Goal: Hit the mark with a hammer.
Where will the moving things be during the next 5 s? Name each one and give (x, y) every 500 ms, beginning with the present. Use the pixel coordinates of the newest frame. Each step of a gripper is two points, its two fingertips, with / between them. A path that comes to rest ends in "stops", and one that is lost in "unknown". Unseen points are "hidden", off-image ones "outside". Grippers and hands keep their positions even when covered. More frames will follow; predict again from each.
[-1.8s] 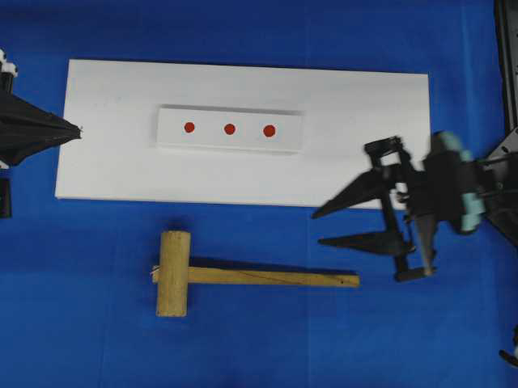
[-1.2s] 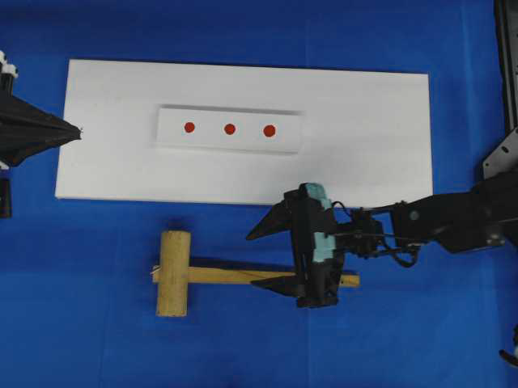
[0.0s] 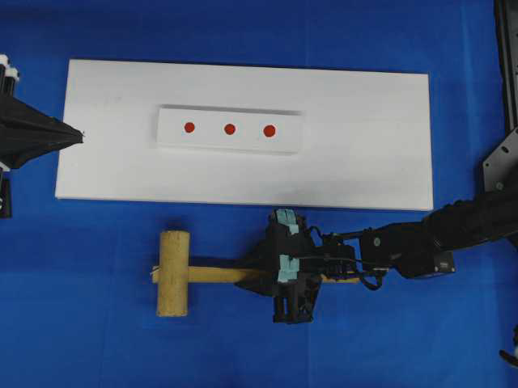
wooden hammer: (255, 275) (250, 280) (251, 267) (274, 157) (270, 140) (267, 125) (268, 118) stops
left gripper: (83, 134)/(83, 141) (83, 135)/(83, 141) (83, 135)/(83, 141) (83, 135)/(83, 141) (83, 135)/(83, 141) (83, 135)/(83, 141) (84, 129)/(83, 145) (98, 110)/(98, 153) (134, 100)/(140, 152) (170, 102)/(175, 149) (195, 111)/(196, 145)
right gripper: (236, 264)/(235, 284) (232, 268)/(234, 288) (232, 256)/(235, 276) (250, 149)/(249, 168) (246, 130)/(247, 150) (242, 113)/(246, 133) (240, 104)/(246, 124) stops

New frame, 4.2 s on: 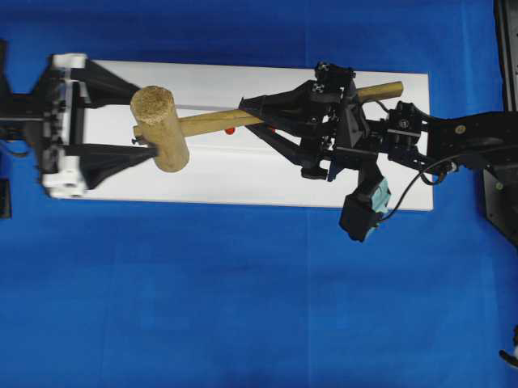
wooden hammer: (268, 119) (268, 119) (267, 119) (265, 120) (261, 127) (258, 133) (257, 137) (257, 139) (259, 137) (261, 133) (264, 108)
left gripper: (149, 95)/(158, 151) (181, 106)/(184, 147) (195, 110)/(195, 145) (194, 111)/(195, 146) (192, 120)/(191, 156) (190, 127)/(188, 163) (189, 129)/(188, 166) (189, 130)/(187, 166) (158, 125)/(155, 166) (105, 118)/(100, 168) (79, 117)/(74, 169)
right gripper: (239, 105)/(245, 125) (239, 105)/(245, 125) (238, 104)/(244, 125) (238, 97)/(243, 128) (250, 95)/(252, 139) (256, 102)/(259, 150) (258, 120)/(258, 150) (260, 132)/(257, 148) (262, 131)/(260, 146) (267, 127)/(264, 142) (271, 104)/(267, 118)

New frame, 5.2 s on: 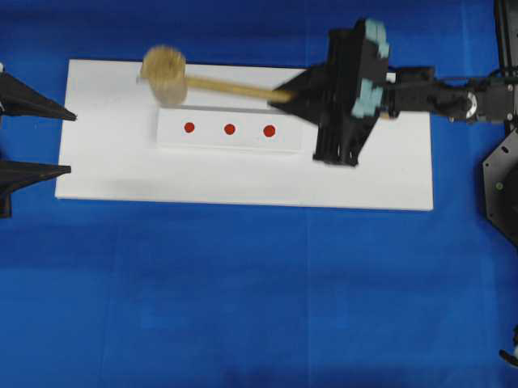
wooden hammer: (266, 91) (267, 87) (270, 120) (278, 103) (310, 103) (328, 103) (346, 103) (358, 104) (351, 138) (352, 120) (309, 133)
right gripper: (273, 89)/(268, 103) (273, 84)/(267, 100) (276, 118)/(272, 131) (284, 101)/(277, 116) (316, 101)/(308, 116) (335, 101)/(326, 117) (353, 102)/(343, 118) (364, 103)/(354, 119) (357, 134)/(349, 149) (356, 117)/(346, 133) (313, 129)/(306, 144)

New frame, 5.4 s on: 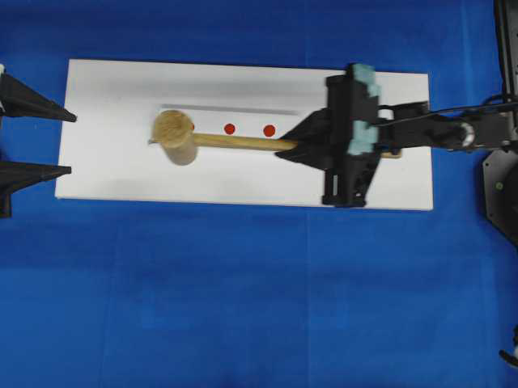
wooden hammer: (275, 144) (251, 150) (251, 150) (251, 150) (251, 149) (251, 149) (247, 151) (247, 151) (248, 161) stops
left gripper: (77, 119)/(71, 170) (79, 121)/(73, 172) (115, 124)/(112, 175) (140, 126)/(138, 170) (164, 127)/(164, 165) (179, 128)/(179, 162) (178, 128)/(178, 161) (174, 132)/(178, 154) (174, 147)/(179, 157) stops
right gripper: (279, 138)/(274, 154) (253, 145)/(250, 160) (253, 145)/(250, 160) (254, 144)/(250, 160) (254, 143)/(250, 159) (254, 143)/(250, 160) (248, 133)/(247, 171) (245, 129)/(246, 175) (242, 129)/(245, 175) (243, 141)/(245, 169) (242, 146)/(244, 167)

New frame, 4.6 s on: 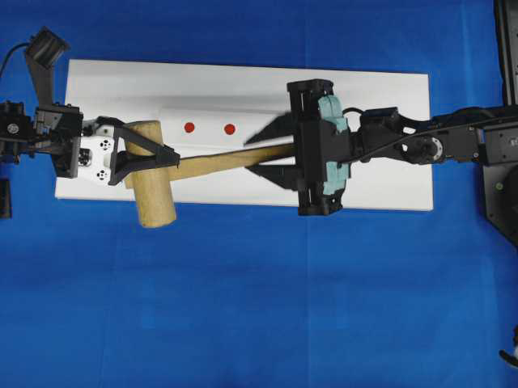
wooden hammer: (248, 162) (247, 161) (248, 160) (251, 161) (270, 161) (274, 164) (265, 213) (257, 259) (259, 277) (253, 276) (253, 274)
left gripper: (174, 150)/(180, 158) (174, 149)/(180, 158) (172, 142)/(182, 154) (163, 142)/(174, 156) (137, 142)/(147, 158) (128, 138)/(136, 160) (129, 115)/(134, 150) (128, 105)/(133, 144) (126, 101)/(133, 139) stops
right gripper: (243, 144)/(244, 167) (242, 146)/(244, 167) (242, 146)/(244, 166) (246, 147)/(248, 167) (265, 149)/(266, 168) (269, 153)/(269, 171) (262, 203)/(262, 222) (253, 249)/(253, 269) (253, 266)/(253, 285) (249, 264)/(249, 283) (251, 264)/(251, 281)

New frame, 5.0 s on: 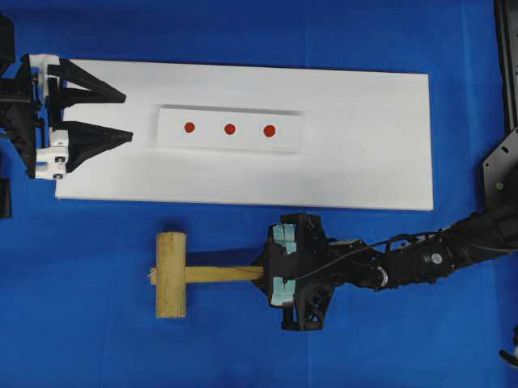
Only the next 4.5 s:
left gripper: (125, 98)/(133, 136) (125, 98)/(133, 136) (125, 98)/(132, 136) (119, 99)/(125, 137) (109, 97)/(114, 138) (85, 95)/(87, 142) (69, 105)/(69, 153) (64, 115)/(64, 162) stops
right gripper: (251, 264)/(251, 281) (254, 262)/(254, 284) (250, 253)/(250, 290) (260, 221)/(259, 270) (295, 161)/(291, 211) (368, 125)/(364, 176) (406, 125)/(401, 173) (412, 127)/(408, 174) stops

